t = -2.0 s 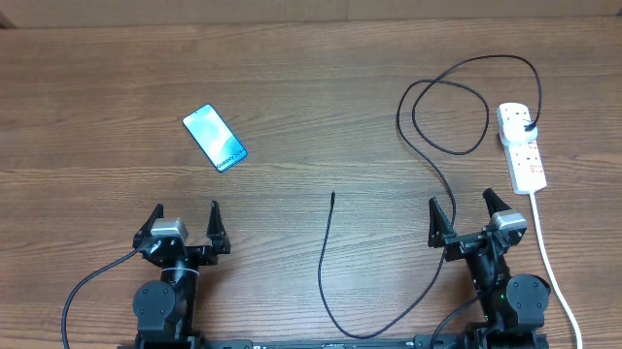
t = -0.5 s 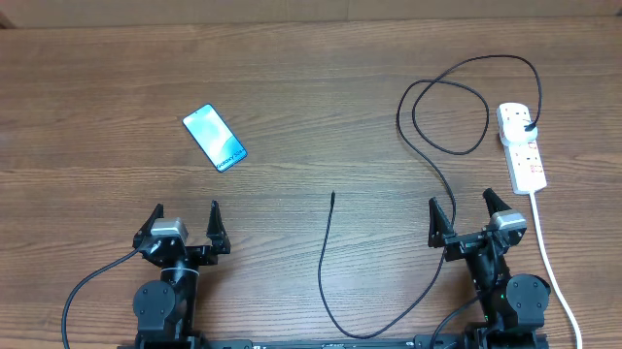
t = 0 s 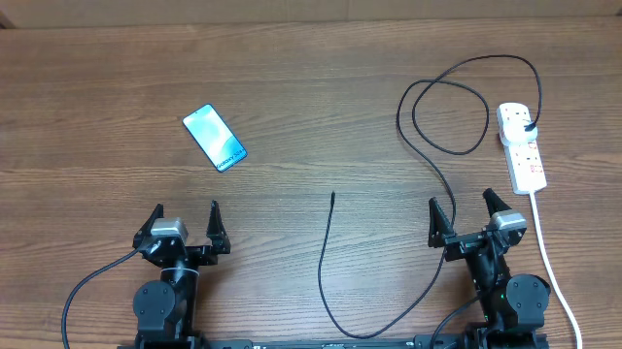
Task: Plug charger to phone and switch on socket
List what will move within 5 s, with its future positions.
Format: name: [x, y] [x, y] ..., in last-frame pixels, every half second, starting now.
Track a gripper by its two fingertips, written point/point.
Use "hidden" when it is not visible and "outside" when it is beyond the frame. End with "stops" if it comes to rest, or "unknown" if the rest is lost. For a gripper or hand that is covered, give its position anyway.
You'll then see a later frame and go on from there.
robot's left gripper: [163, 207]/[214, 203] [163, 207]/[214, 203] [163, 207]/[214, 203] [163, 207]/[214, 203] [163, 207]/[214, 203] [160, 206]/[212, 203] [149, 199]/[205, 196] [157, 172]/[211, 169] [165, 165]/[217, 161] [175, 182]/[224, 177] [175, 180]/[224, 175]

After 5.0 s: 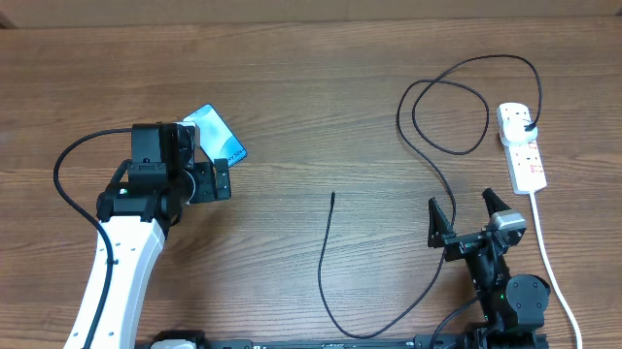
robot's left gripper: [175, 180]/[224, 175] [176, 185]/[225, 180] [173, 171]/[223, 161] [195, 139]/[239, 122] [205, 145]/[246, 123] [192, 145]/[233, 119] [194, 146]/[234, 121] [185, 144]/[221, 115] [195, 152]/[229, 124] stops

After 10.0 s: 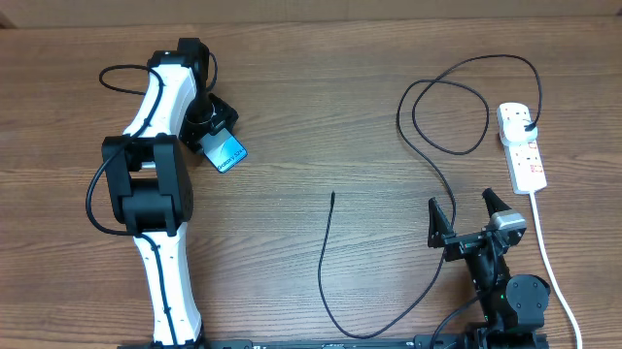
blue-screen smartphone: [215, 139] [215, 140] [215, 140] [215, 138] [215, 131] [216, 117] [234, 106] [250, 101] [259, 104] [266, 106] [273, 106]
robot's left gripper: [204, 152]/[228, 131] [205, 152]/[228, 132] [205, 152]/[228, 132] [205, 151]/[228, 131] [206, 144]/[229, 124] [203, 127]/[227, 105] [230, 118]/[251, 92] [250, 116]/[267, 87] [261, 118]/[275, 86] [267, 123]/[280, 89] [272, 123]/[283, 87]

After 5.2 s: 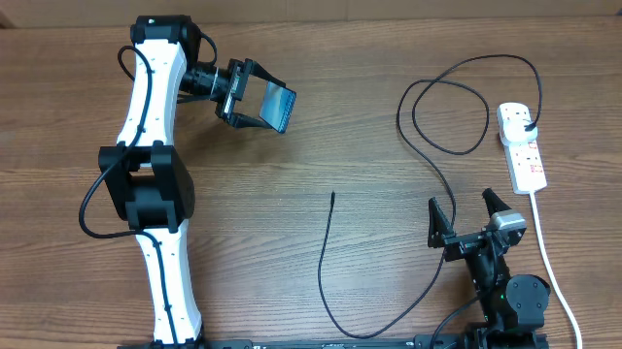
blue-screen smartphone: [275, 106] [279, 102] [281, 101] [281, 101] [281, 101] [266, 109] [252, 118] [254, 115] [258, 114] stops
robot's left gripper: [274, 121]/[284, 85] [277, 117]/[286, 80] [278, 115]/[286, 78] [278, 115]/[286, 78] [278, 115]/[286, 78] [276, 119]/[285, 83] [253, 136]/[271, 106] [248, 128]/[271, 104] [253, 128]/[277, 105] stops
robot's right gripper: [434, 200]/[485, 190] [435, 200]/[485, 190] [434, 200]/[485, 190] [434, 200]/[485, 190] [434, 200]/[485, 190] [434, 200]/[485, 190] [434, 200]/[485, 190] [434, 200]/[485, 190] [439, 196]/[489, 187] [448, 171]/[500, 166] [400, 118]/[426, 123]

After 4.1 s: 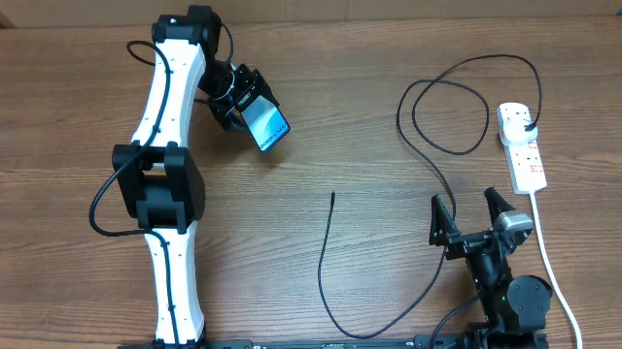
blue-screen smartphone: [259, 114] [260, 115] [261, 115] [266, 116] [287, 123] [308, 130] [326, 136] [335, 139] [344, 142] [351, 143] [353, 143]
robot's left gripper: [253, 128]/[277, 105] [256, 127]/[279, 103] [258, 128]/[278, 101] [267, 132]/[283, 103] [292, 140]/[308, 112] [318, 151]/[336, 123] [331, 154]/[349, 125] [340, 157]/[359, 129] [345, 158]/[365, 130] [351, 159]/[371, 131] [352, 158]/[372, 130]
robot's right gripper: [437, 198]/[487, 189] [442, 160]/[492, 154] [393, 114]/[413, 128] [365, 125]/[381, 150] [332, 139]/[356, 159] [333, 137]/[360, 158] [338, 137]/[363, 156] [346, 142]/[365, 157] [352, 144]/[368, 156] [358, 147]/[365, 153] [361, 148]/[364, 151]

